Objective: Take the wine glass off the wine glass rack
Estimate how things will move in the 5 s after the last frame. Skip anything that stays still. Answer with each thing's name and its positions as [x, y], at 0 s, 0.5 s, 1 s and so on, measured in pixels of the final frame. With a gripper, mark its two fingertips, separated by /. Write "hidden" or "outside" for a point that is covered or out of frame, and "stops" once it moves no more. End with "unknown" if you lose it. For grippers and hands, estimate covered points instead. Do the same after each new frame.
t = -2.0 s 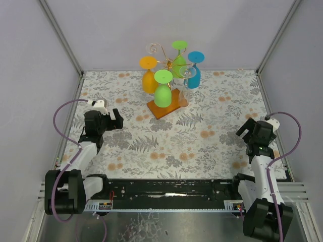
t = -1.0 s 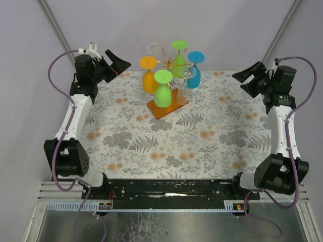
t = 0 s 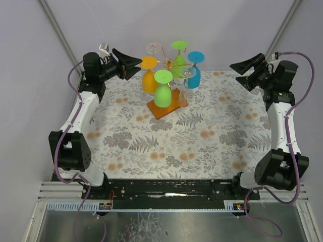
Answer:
orange wine glass: [149, 76] [149, 76] [151, 75] [149, 70] [149, 73] [148, 72] [150, 70] [154, 72] [151, 75] [139, 77] [134, 61]
robot's left gripper: [140, 67]/[141, 60] [141, 67]/[142, 62] [142, 65]/[142, 64] [141, 58]/[141, 58] [140, 61]/[140, 60] [135, 60]/[135, 59] [140, 57]/[140, 57] [146, 60]/[146, 60] [144, 65]/[144, 65] [130, 72]/[130, 72] [122, 53]/[122, 53]

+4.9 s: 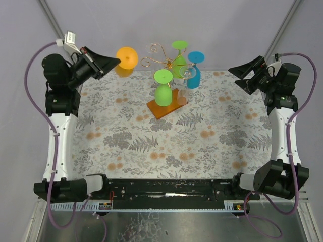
orange wine glass: [126, 62] [168, 58] [203, 76] [204, 99] [211, 113] [216, 125] [219, 131] [221, 135] [232, 130] [252, 116] [255, 102]
robot's left gripper: [121, 60]/[121, 60] [159, 56]/[159, 56] [198, 95]/[198, 95] [197, 123]/[197, 124] [198, 138]/[198, 138] [198, 148]/[198, 148] [200, 149]/[200, 149] [201, 151]/[201, 151] [210, 132]/[201, 149] [207, 122]/[203, 142] [190, 81]/[201, 103]
robot's right gripper: [230, 70]/[236, 81] [238, 63]/[248, 74] [258, 67]/[274, 81] [258, 74]/[277, 86] [239, 87]/[253, 97] [229, 97]/[241, 106] [222, 108]/[232, 116] [223, 119]/[223, 119] [233, 115]/[233, 115] [252, 102]/[252, 102] [256, 91]/[256, 91]

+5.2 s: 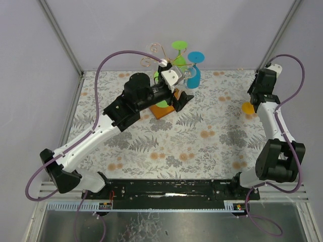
blue wine glass: [194, 72] [194, 72] [194, 72] [194, 72] [194, 72] [194, 72] [194, 72] [194, 71] [195, 69] [193, 67] [187, 69]
robot's left gripper: [182, 78]/[195, 97] [177, 79]/[191, 95] [175, 77]/[190, 93] [157, 60]/[175, 70] [137, 54]/[156, 57] [133, 54]/[152, 56] [133, 55]/[151, 57] [134, 55]/[152, 57] stops
robot's right gripper: [256, 89]/[256, 89] [253, 92]/[253, 92] [247, 87]/[260, 91] [257, 60]/[273, 67] [226, 50]/[232, 58] [202, 48]/[204, 58] [202, 50]/[203, 56] [202, 56]/[202, 56] [205, 54]/[205, 54] [202, 51]/[202, 51] [195, 53]/[195, 53]

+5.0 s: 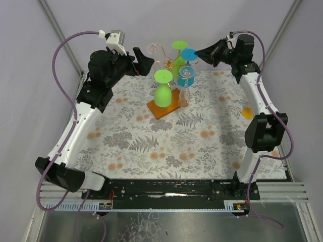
blue wine glass: [187, 69] [186, 67] [188, 66] [200, 67] [217, 70] [220, 90] [216, 95] [216, 95] [216, 95] [218, 95] [219, 100]
robot's left gripper: [135, 57]/[153, 59] [135, 57]/[153, 59] [135, 57]/[153, 59] [135, 57]/[153, 59] [148, 53]/[163, 53] [198, 83]/[205, 80] [207, 90]/[212, 86] [210, 92]/[214, 89] [214, 93]/[214, 93] [216, 97]/[216, 97] [215, 121]/[215, 121]
robot's right gripper: [195, 53]/[195, 53] [194, 50]/[194, 50] [196, 50]/[196, 50] [208, 49]/[208, 49] [228, 55]/[228, 55] [229, 81]/[229, 81] [226, 87]/[226, 87] [223, 87]/[223, 87] [223, 88]/[223, 88] [234, 76]/[245, 80] [231, 75]/[241, 85]

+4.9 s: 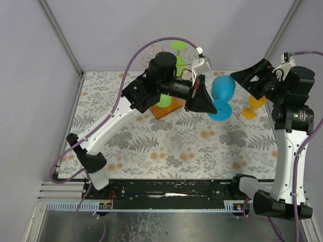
blue wine glass: [222, 96] [209, 112] [216, 122] [218, 126] [218, 128] [229, 122] [238, 104] [235, 101] [239, 102] stops
robot's left gripper: [218, 111]/[218, 111] [200, 139]/[200, 139] [200, 142]/[200, 142] [201, 142]/[201, 142] [200, 143]/[200, 144] [208, 125]/[198, 141] [212, 101]/[211, 123] [190, 66]/[204, 83] [182, 65]/[196, 77] [180, 67]/[194, 79] [179, 67]/[193, 79]
robot's right gripper: [232, 74]/[242, 83] [230, 78]/[241, 87] [223, 95]/[232, 101] [220, 108]/[228, 112] [221, 114]/[221, 114] [228, 107]/[228, 107] [235, 90]/[235, 90] [231, 90]/[231, 90] [235, 91]/[235, 91] [234, 92]/[236, 93] [235, 76]/[245, 78]

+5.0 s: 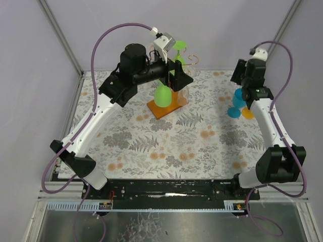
robot's left gripper: [178, 67]/[192, 78] [149, 53]/[165, 57] [144, 51]/[160, 54] [146, 52]/[162, 54] [146, 53]/[162, 55] [146, 53]/[162, 56] [147, 54]/[162, 56] stops
robot's right gripper: [235, 73]/[246, 76] [218, 44]/[224, 49] [200, 68]/[202, 75] [199, 70]/[200, 77] [193, 72]/[194, 79] [192, 71]/[193, 73] [192, 70]/[192, 70] [192, 70]/[192, 70] [192, 72]/[192, 72] [189, 73]/[189, 73] [187, 72]/[187, 72]

